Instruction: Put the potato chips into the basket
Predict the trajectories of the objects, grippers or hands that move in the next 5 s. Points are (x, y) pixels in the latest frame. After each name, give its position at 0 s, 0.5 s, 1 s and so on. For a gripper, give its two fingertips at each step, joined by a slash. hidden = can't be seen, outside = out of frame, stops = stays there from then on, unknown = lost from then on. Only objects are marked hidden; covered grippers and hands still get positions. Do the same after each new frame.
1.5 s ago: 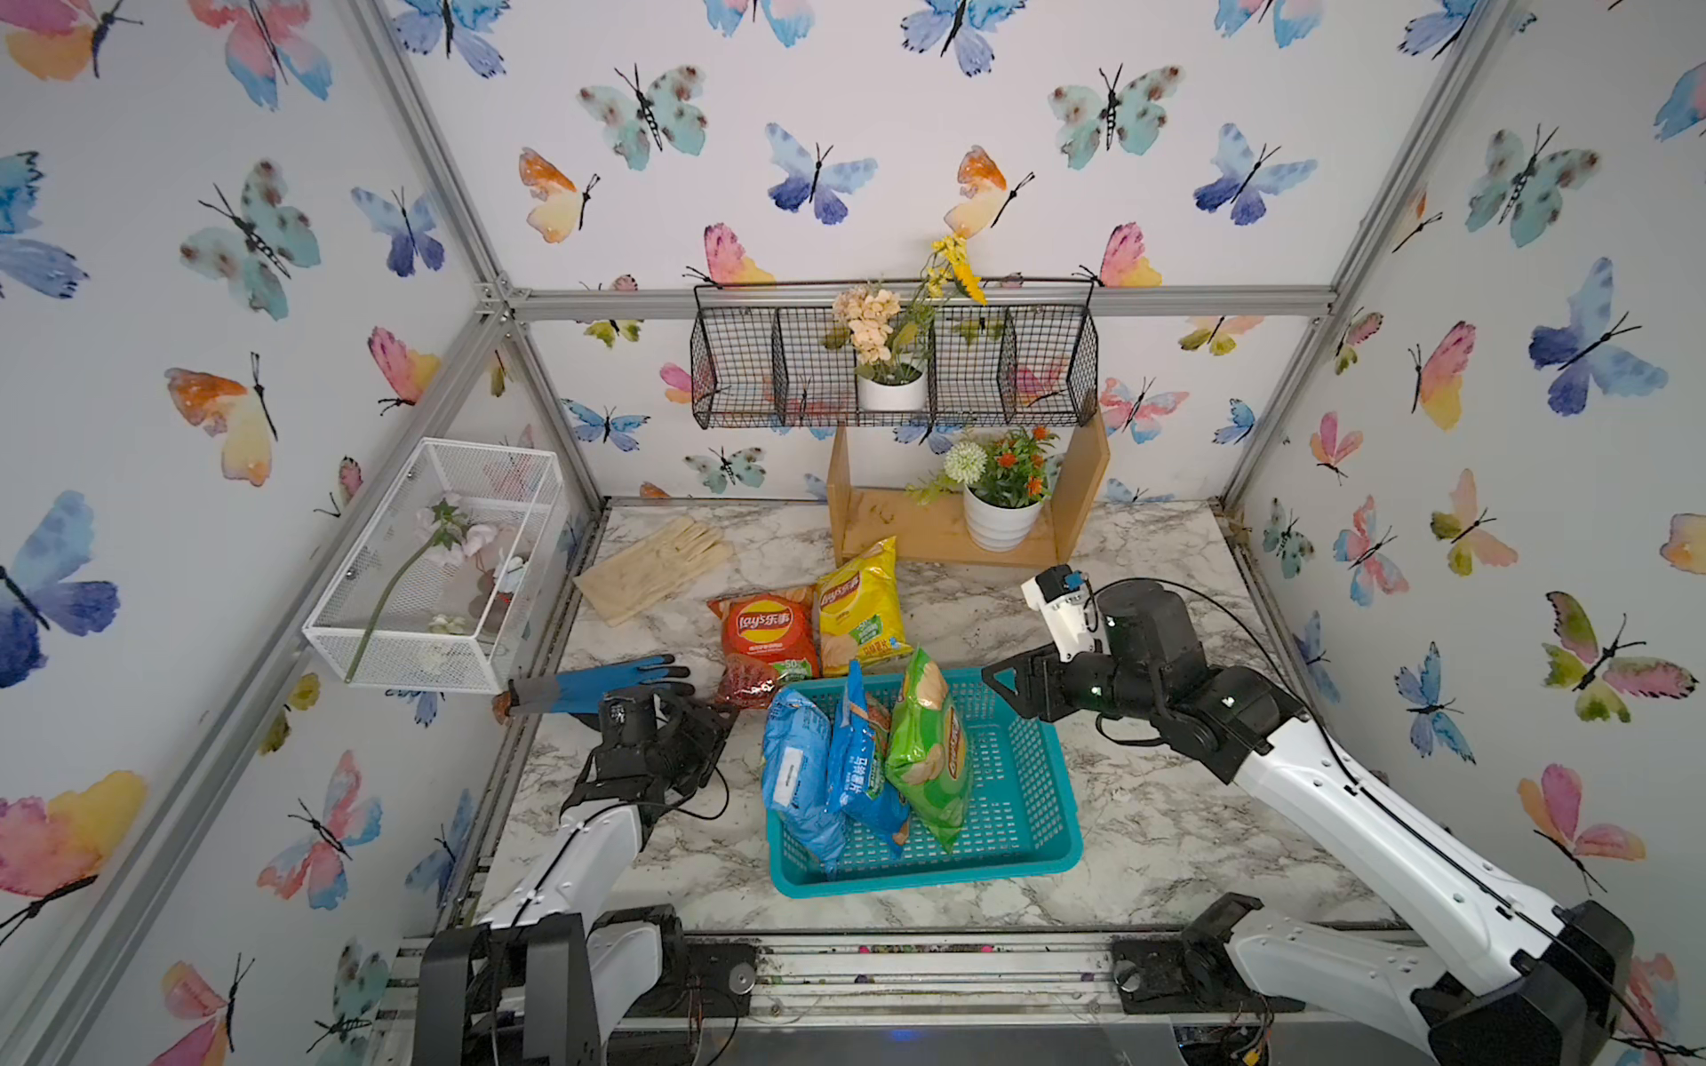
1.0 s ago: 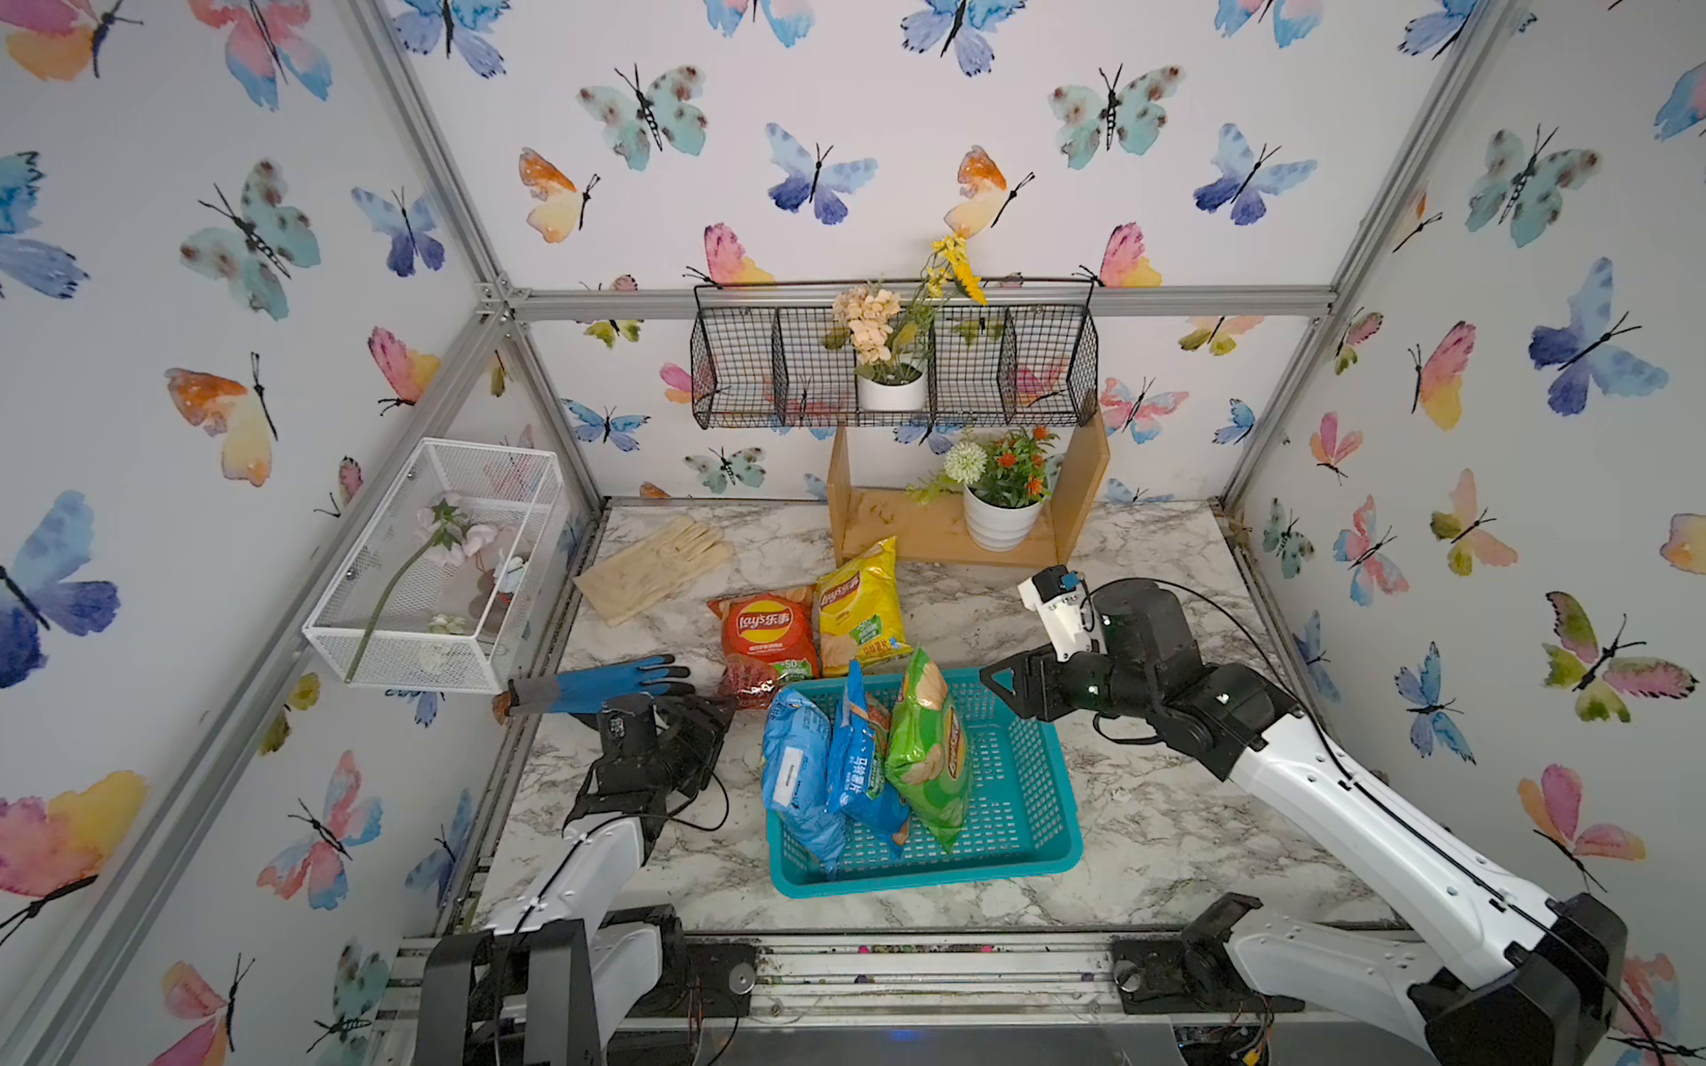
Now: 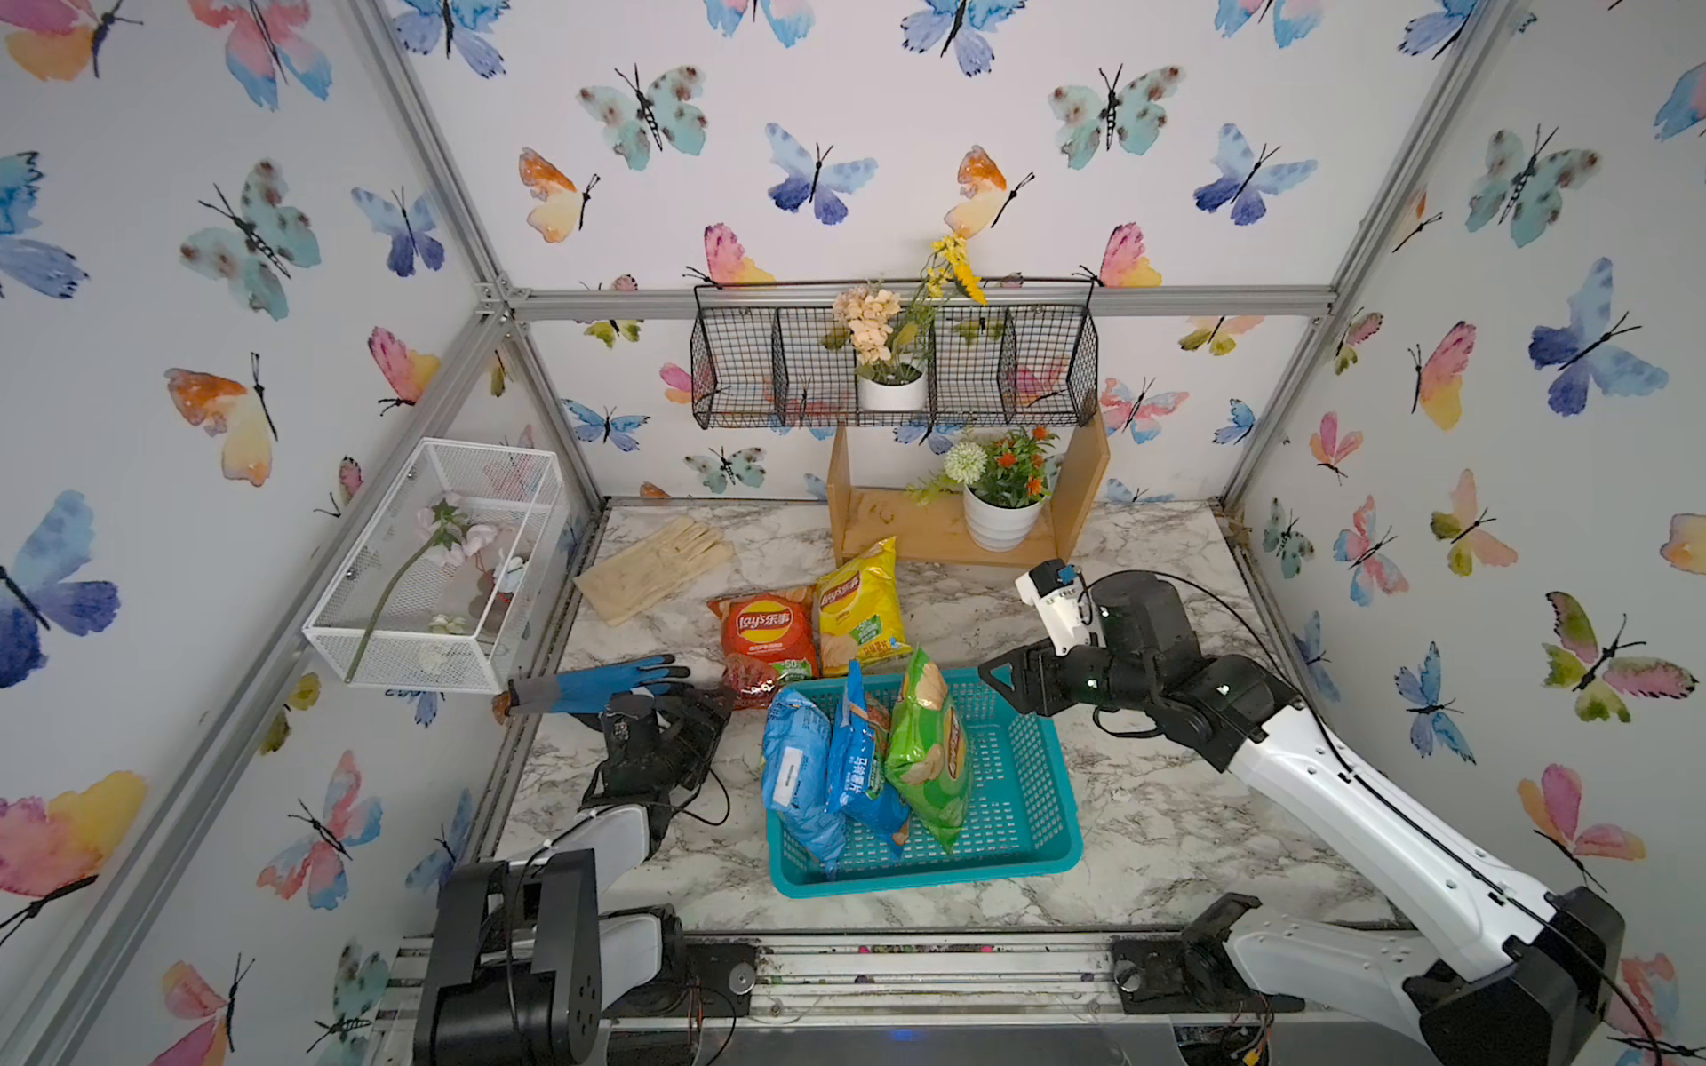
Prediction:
red chip bag: (765, 645) (765, 645) (765, 645) (765, 645) (767, 643) (769, 640) (770, 637) (770, 637) (770, 637) (766, 639) (729, 595)
robot's left gripper: (715, 732)/(730, 693) (720, 703)/(722, 697) (709, 689)/(721, 662) (700, 728)/(733, 692) (721, 716)/(745, 686) (738, 685)/(739, 684) (705, 688)/(732, 656) (696, 694)/(728, 660) (726, 690)/(745, 662) (738, 672)/(738, 671) (711, 600)/(712, 599)
robot's right gripper: (980, 672)/(1011, 660) (980, 672)/(1011, 660) (980, 672)/(1011, 660) (971, 673)/(1001, 661) (971, 670)/(1001, 658) (970, 667)/(1000, 655) (970, 666)/(1000, 654) (967, 658)/(997, 646) (964, 656)/(994, 644) (964, 656)/(994, 644) (955, 636)/(983, 622)

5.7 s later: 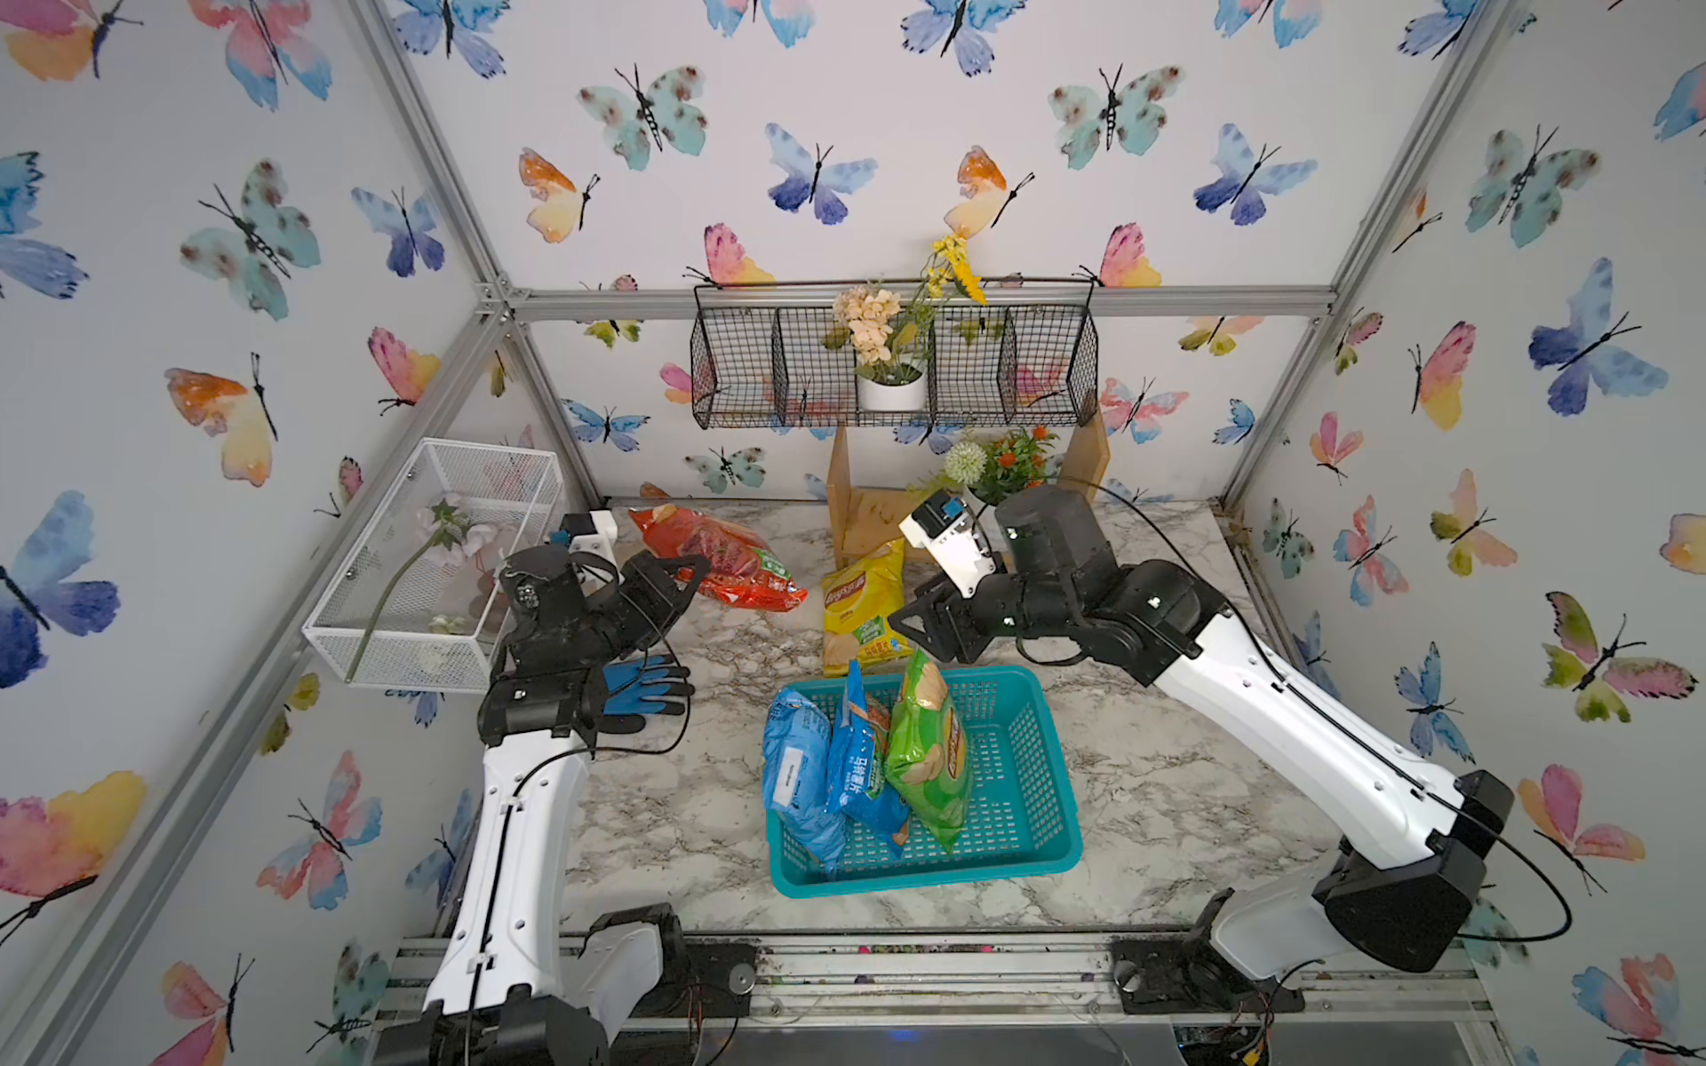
red chip bag: (717, 557) (806, 572) (837, 579) (848, 588) (873, 602) (905, 587) (920, 597) (932, 658) (924, 698) (927, 714) (935, 738)
green chip bag: (928, 749) (928, 749) (928, 749) (928, 749) (946, 753) (991, 765) (1018, 773) stops
robot's left gripper: (704, 561)/(705, 560) (774, 563)/(775, 562) (810, 575)/(811, 574) (821, 578)/(821, 577) (813, 562)/(839, 528) (795, 568)/(828, 536) (777, 590)/(816, 562) (770, 601)/(810, 576) stops
robot's right gripper: (889, 624)/(916, 596) (879, 666)/(910, 625) (897, 664)/(932, 620) (899, 660)/(916, 637) (927, 643)/(929, 641) (924, 599)/(927, 598) (949, 596)/(951, 595) (963, 684)/(966, 683) (946, 751)/(949, 751) (941, 780)/(944, 779) (947, 777)/(950, 777)

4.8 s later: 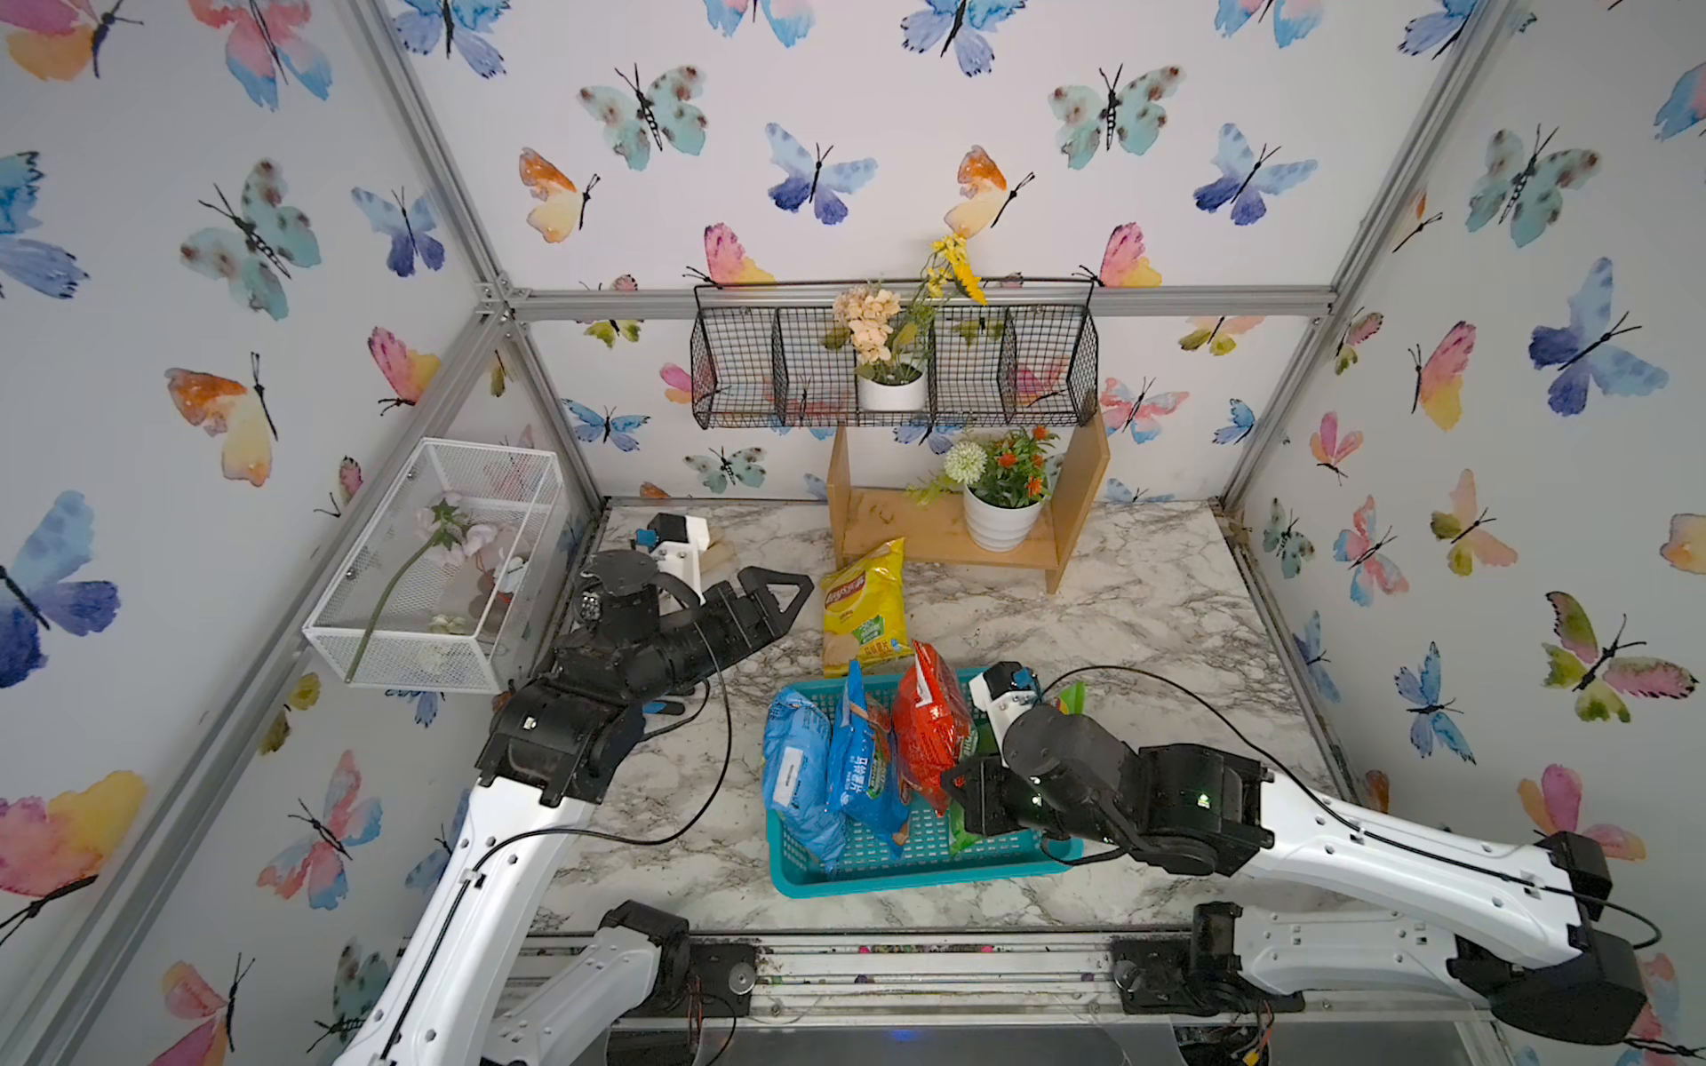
red chip bag: (930, 722) (941, 762) stops
yellow chip bag: (864, 610) (864, 610) (864, 610) (864, 610) (864, 610) (864, 610) (866, 613) (866, 613) (880, 602) (912, 557) (906, 542)
robot's left gripper: (771, 609)/(811, 583) (772, 615)/(812, 589) (773, 623)/(812, 597) (774, 624)/(815, 598) (782, 597)/(830, 578) (836, 597)/(893, 598) (878, 621)/(929, 636) (878, 642)/(900, 649) (890, 615)/(892, 616) (874, 567)/(876, 568) (873, 549)/(875, 550)
robot's right gripper: (944, 780)/(946, 779) (954, 785)/(957, 784) (937, 808)/(940, 807) (923, 782)/(972, 765) (999, 716)/(1071, 696) (1016, 685)/(1084, 678) (1025, 678)/(1092, 668) (1033, 683)/(1096, 671) (1037, 683)/(1100, 670) (1014, 683)/(1080, 671) (1022, 698)/(1093, 692)

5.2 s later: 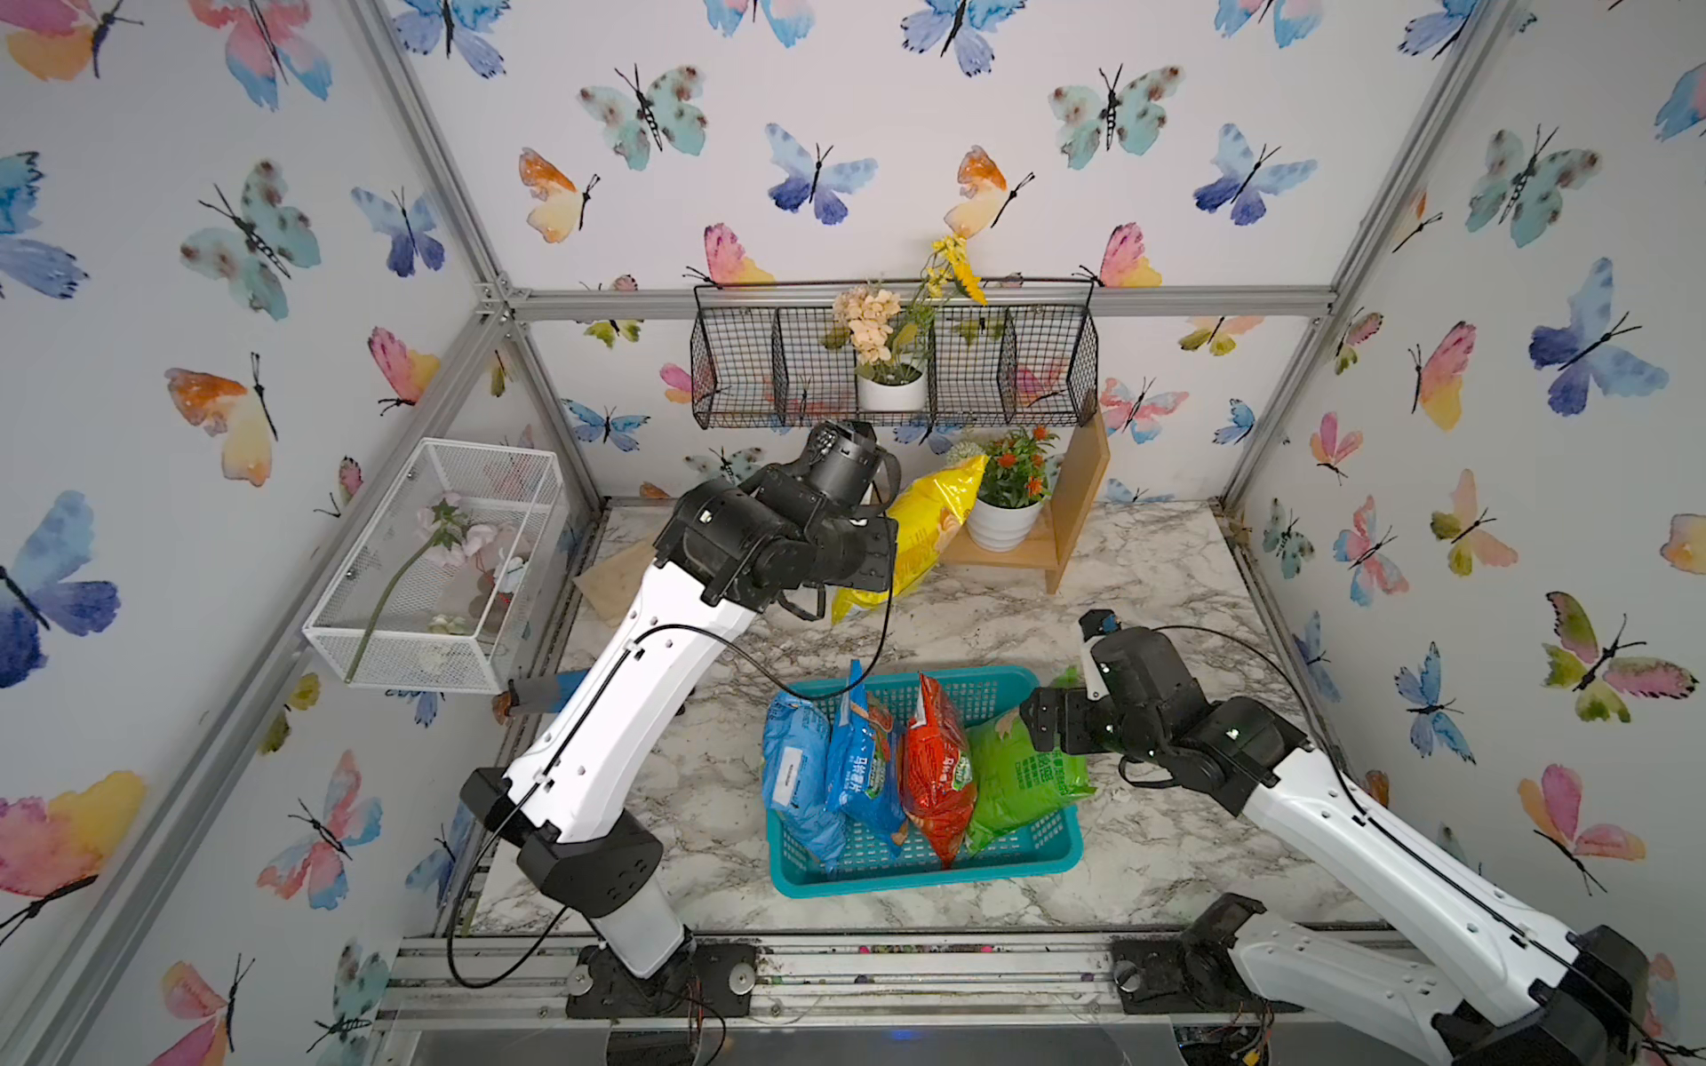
yellow chip bag: (904, 536) (883, 557) (878, 568) (892, 579) (902, 589) (906, 594) (908, 601) (913, 598) (965, 563) (998, 580) (1020, 609)
green chip bag: (1024, 768) (1005, 757) (990, 756) (992, 754) stops
robot's left gripper: (868, 550)/(871, 550) (852, 563)/(855, 564) (845, 575)/(848, 576) (857, 589)/(859, 589) (872, 595)/(874, 596) (876, 593)/(878, 594) (881, 600)/(883, 601) (885, 604)/(887, 605) (861, 597)/(912, 625) (868, 612)/(912, 635) (882, 632)/(924, 653)
robot's right gripper: (1021, 710)/(1090, 707) (954, 697)/(1005, 695) (936, 708)/(984, 704) (957, 631)/(1016, 620) (983, 545)/(1045, 539) (982, 521)/(1032, 525) (964, 508)/(1007, 519) (970, 517)/(977, 519) (991, 485)/(993, 485) (1037, 459)/(1039, 459) (1059, 530)/(1062, 529)

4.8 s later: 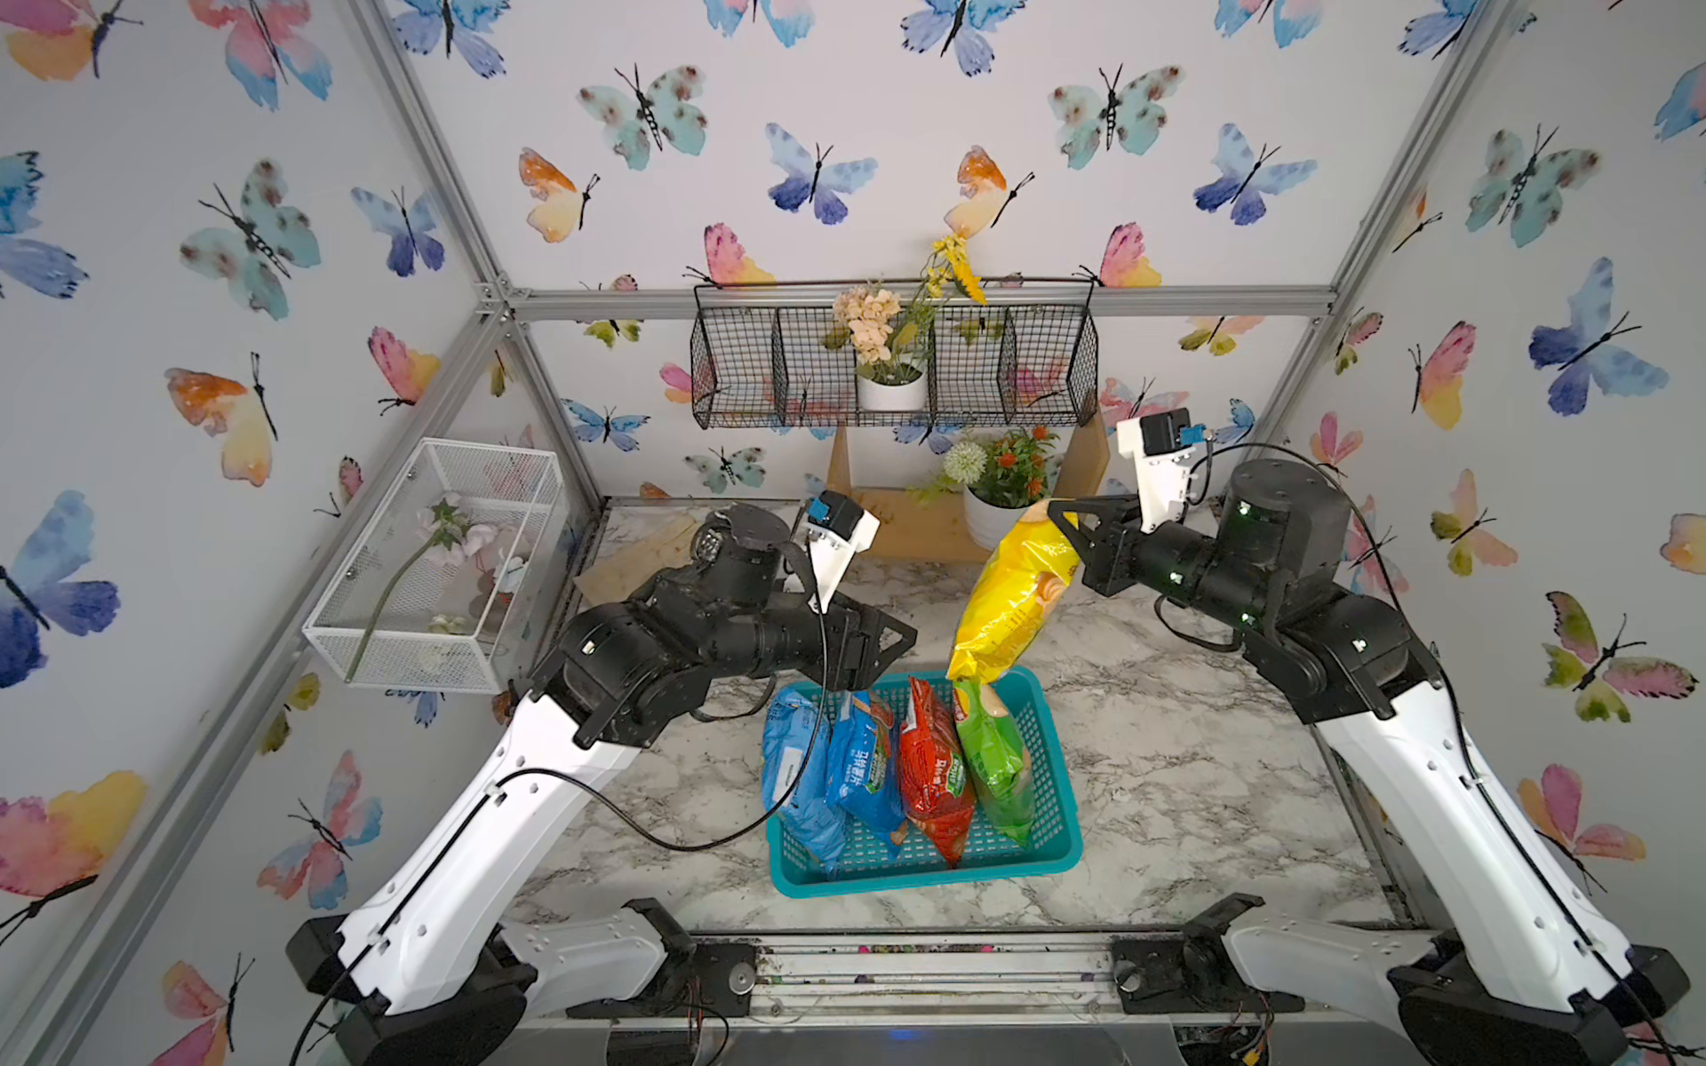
yellow chip bag: (1013, 600) (1032, 624) (1016, 674) (1018, 693) (1018, 677) (1023, 677) (1009, 699) (997, 706) (989, 701) (981, 694) (980, 688)
green chip bag: (994, 754) (1018, 757) stops
robot's left gripper: (873, 617)/(915, 638) (903, 666)/(943, 687) (916, 675)/(954, 695) (961, 716)/(981, 729) (1007, 767)/(1023, 781) (998, 800)/(1012, 810) (1014, 825)/(1031, 839) (897, 746)/(917, 761) (879, 729)/(903, 743) (858, 693)/(888, 707) (844, 686)/(877, 699)
robot's right gripper: (1052, 507)/(1054, 506) (1062, 540)/(1065, 539) (1031, 584)/(1033, 582) (1033, 602)/(1035, 600) (1033, 590)/(1035, 589) (1038, 645)/(1039, 643) (1036, 699)/(1038, 697) (1003, 728)/(1004, 726) (992, 751)/(997, 745) (1008, 677)/(1042, 654) (992, 634)/(1049, 615)

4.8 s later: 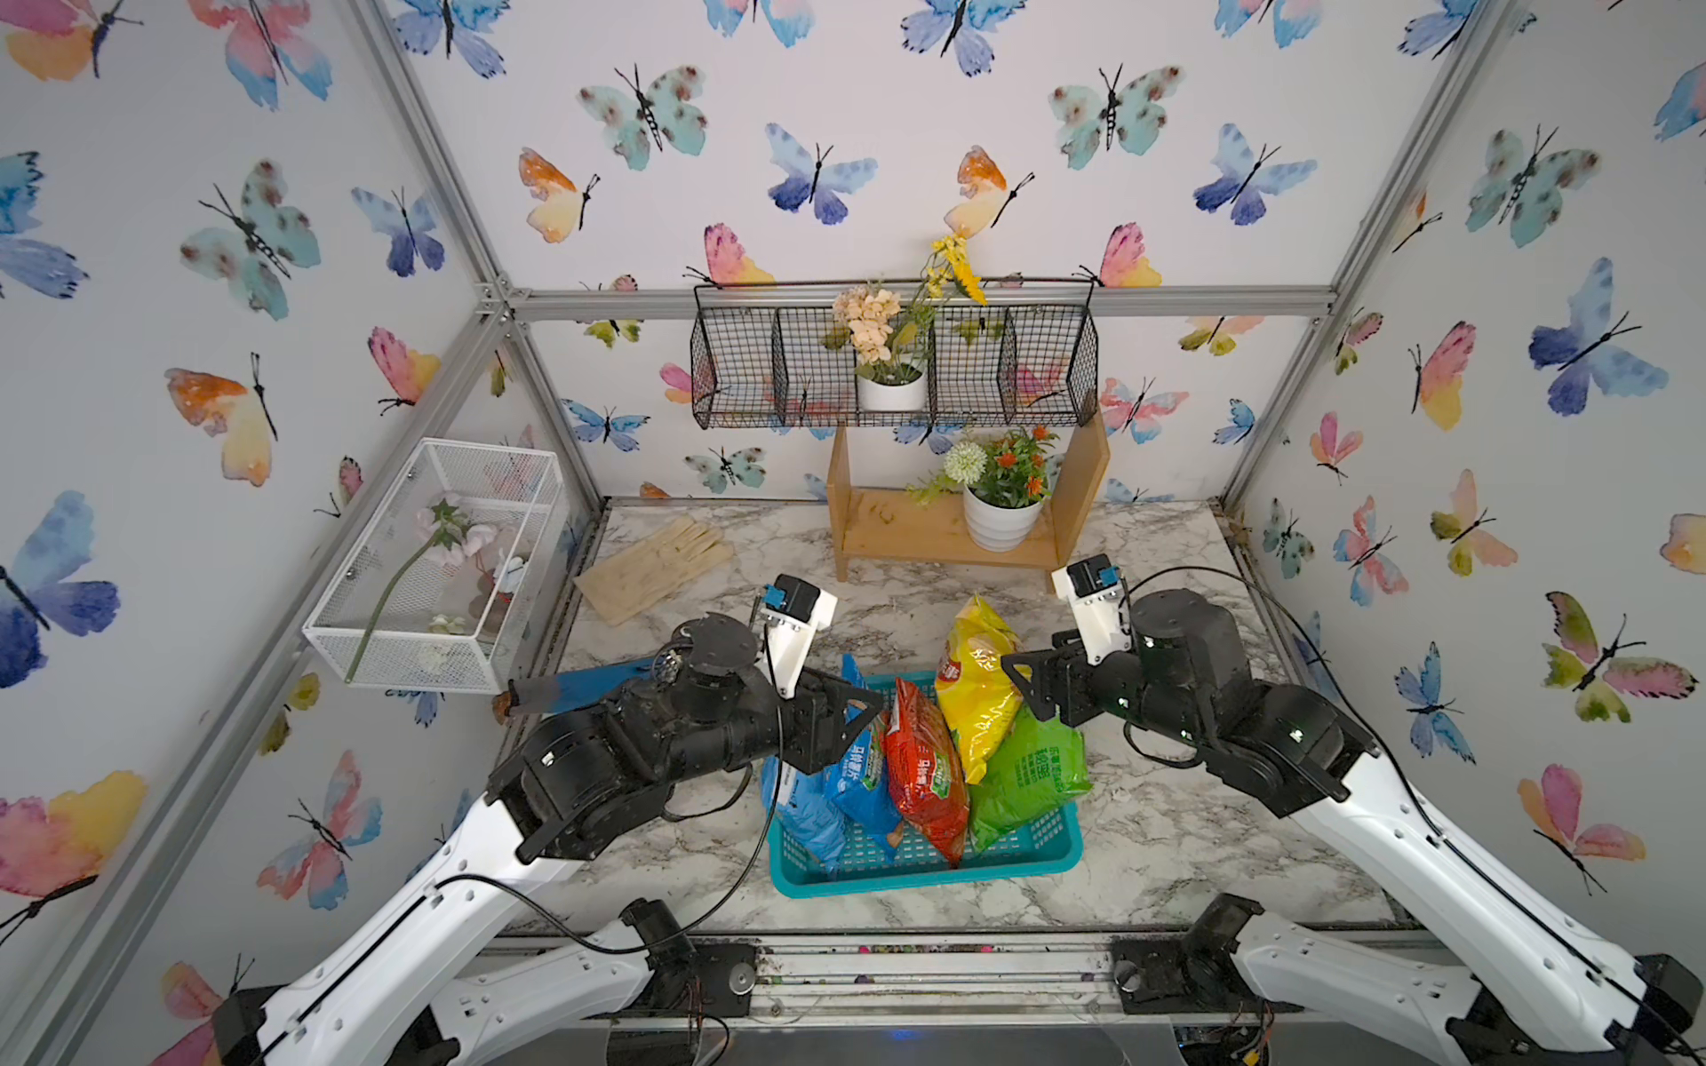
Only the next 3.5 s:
robot's left gripper: (850, 688)/(882, 702) (801, 676)/(857, 691) (659, 580)/(733, 555) (646, 581)/(722, 566) (641, 689)/(712, 678) (640, 677)/(709, 665) stops
robot's right gripper: (1003, 661)/(1054, 640) (985, 602)/(1050, 588) (1084, 506)/(1153, 520) (1102, 537)/(1179, 545) (1113, 646)/(1186, 651) stops

